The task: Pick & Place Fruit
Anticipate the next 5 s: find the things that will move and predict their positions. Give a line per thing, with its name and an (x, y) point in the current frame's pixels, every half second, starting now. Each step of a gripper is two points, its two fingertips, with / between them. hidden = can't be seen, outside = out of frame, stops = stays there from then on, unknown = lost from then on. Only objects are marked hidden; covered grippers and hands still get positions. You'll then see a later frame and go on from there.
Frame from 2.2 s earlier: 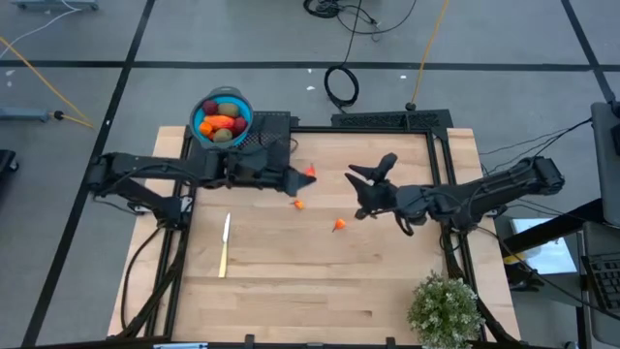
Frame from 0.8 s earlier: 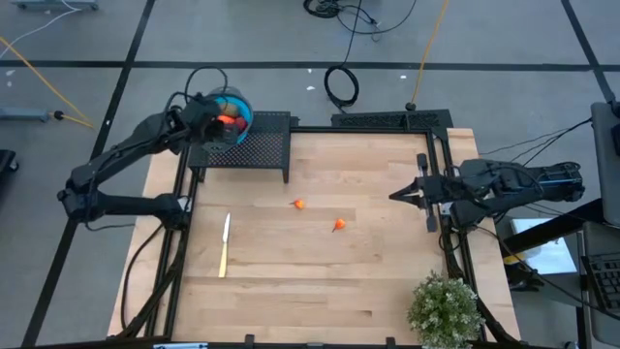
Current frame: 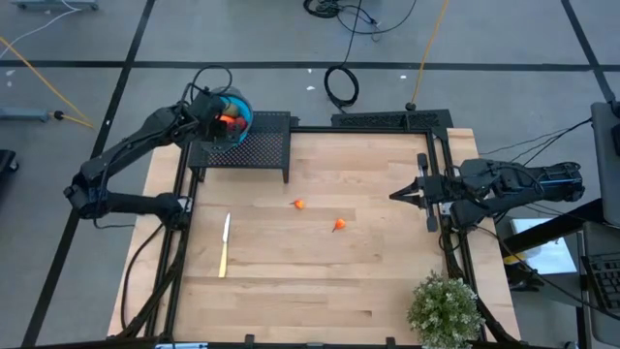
robot's left gripper: (218, 127)/(225, 128) (216, 121)/(228, 122) (238, 162)/(243, 164) (254, 200)/(254, 200) (258, 220)/(259, 220) (250, 236)/(256, 237) (222, 248)/(241, 249) (249, 241)/(268, 243) (287, 204)/(296, 223) (304, 191)/(305, 211) (304, 194)/(302, 212)
robot's right gripper: (390, 196)/(390, 196) (388, 197)/(388, 196) (383, 199)/(383, 199) (390, 199)/(390, 199) (408, 210)/(407, 210) (410, 213)/(410, 213) stops

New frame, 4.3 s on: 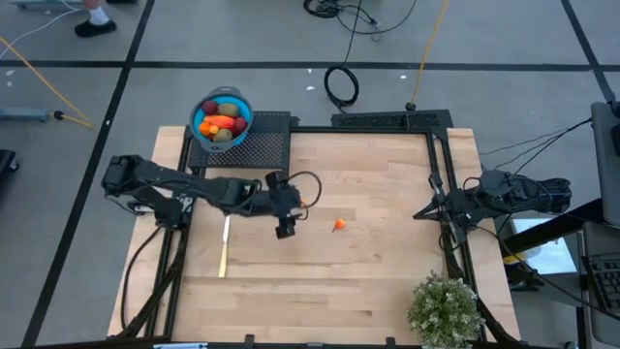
small yellow-orange pepper: (298, 204) hidden hidden hidden hidden (317, 191) (328, 186) (330, 190) (331, 194) (323, 188) (303, 167)
robot's left gripper: (298, 193)/(303, 214) (305, 193)/(304, 212) (302, 194)/(299, 212) (302, 195)/(299, 210) (302, 200)/(300, 208) (319, 191)/(320, 198) (333, 185)/(330, 194) (322, 187)/(316, 198) (325, 192)/(319, 202) (328, 188)/(329, 196) (304, 161)/(309, 168)

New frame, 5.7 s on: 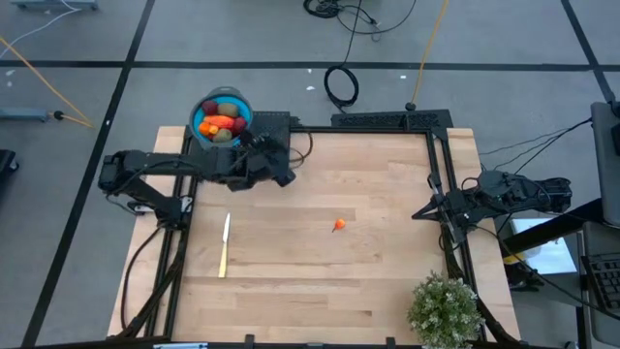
robot's left gripper: (279, 140)/(285, 146) (247, 121)/(254, 126) (220, 115)/(227, 118) (215, 116)/(222, 119) (219, 120)/(226, 122) (220, 119)/(232, 123) (218, 114)/(231, 121) (221, 125)/(226, 130) (251, 158)/(252, 158) (250, 180)/(250, 180) (237, 197)/(237, 198)
robot's right gripper: (412, 218)/(412, 218) (411, 216)/(411, 216) (410, 212)/(410, 212) (410, 212)/(410, 212) (410, 212)/(410, 212) (410, 212)/(410, 212) (410, 207)/(410, 207) (377, 217)/(377, 217) (356, 229)/(356, 229) (345, 237)/(345, 237) (342, 239)/(342, 239)

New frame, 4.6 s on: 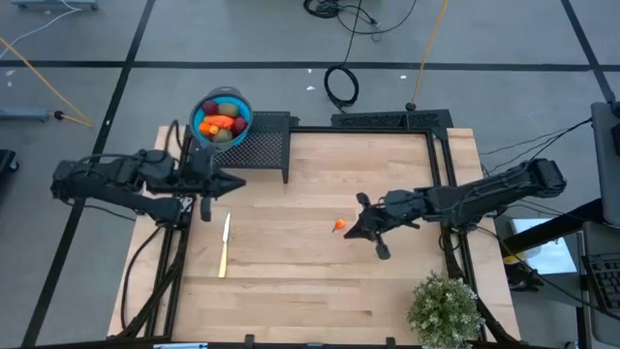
small red-orange pepper: (339, 224) hidden hidden hidden (339, 224) hidden hidden hidden (322, 199) (348, 175) (368, 180)
robot's left gripper: (247, 182)/(247, 183) (236, 199)/(236, 199) (229, 201)/(229, 202) (226, 208)/(226, 208) (231, 212)/(231, 212) stops
robot's right gripper: (344, 237)/(344, 237) (341, 239)/(341, 239) (337, 236)/(337, 236) (334, 233)/(332, 227) (336, 237)/(332, 223) (339, 234)/(334, 221) (340, 230)/(336, 219) (336, 225)/(334, 219) (321, 204)/(319, 197) (349, 178)/(345, 171) (374, 182)/(365, 177)

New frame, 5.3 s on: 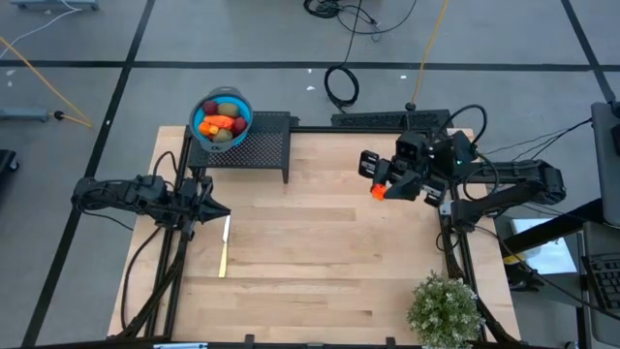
small red-orange pepper: (379, 192) (367, 197) (349, 184) (330, 171) (332, 163) (331, 168) (330, 178) (330, 183) stops
robot's left gripper: (231, 213)/(231, 214) (231, 213)/(231, 214) (232, 206)/(232, 207) (245, 196)/(244, 197) (268, 183)/(268, 184) (298, 181)/(299, 182) (318, 181)/(322, 189) (330, 178)/(338, 192) (331, 180)/(336, 189) stops
robot's right gripper: (385, 191)/(375, 187) (374, 197)/(365, 193) (331, 184)/(330, 176) (329, 172)/(331, 164) (332, 163)/(333, 156) (331, 166)/(332, 160) (330, 179)/(331, 173) (330, 185)/(331, 180) (330, 186)/(331, 181) (331, 185)/(332, 179) (334, 182)/(337, 173)

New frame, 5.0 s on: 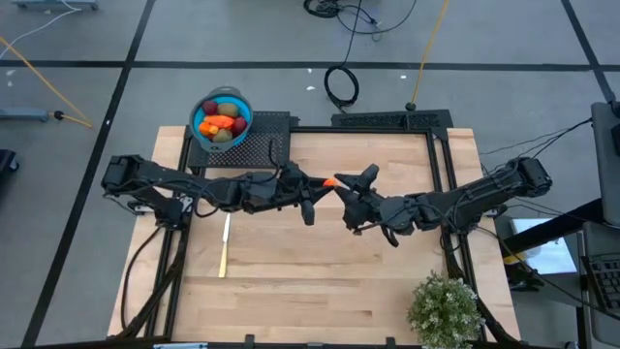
small red-orange pepper: (330, 183) (300, 169) (268, 146) (242, 127) (223, 117) (213, 116) (212, 118) stops
robot's left gripper: (331, 183)/(333, 188) (303, 167)/(306, 171) (268, 143)/(272, 147) (242, 125)/(246, 128) (219, 117)/(224, 120) (212, 117)/(217, 120) (214, 119)/(220, 122) (210, 108)/(223, 114) (219, 120)/(226, 123) (234, 138)/(238, 140) (257, 155)/(259, 156)
robot's right gripper: (334, 182)/(337, 173) (346, 177)/(351, 165) (352, 199)/(354, 187) (369, 204)/(369, 203) (387, 209)/(387, 209) (390, 207)/(390, 207) (390, 207)/(390, 207) (389, 204)/(389, 204) (391, 204)/(391, 204) (410, 200)/(410, 200) (406, 207)/(406, 207)

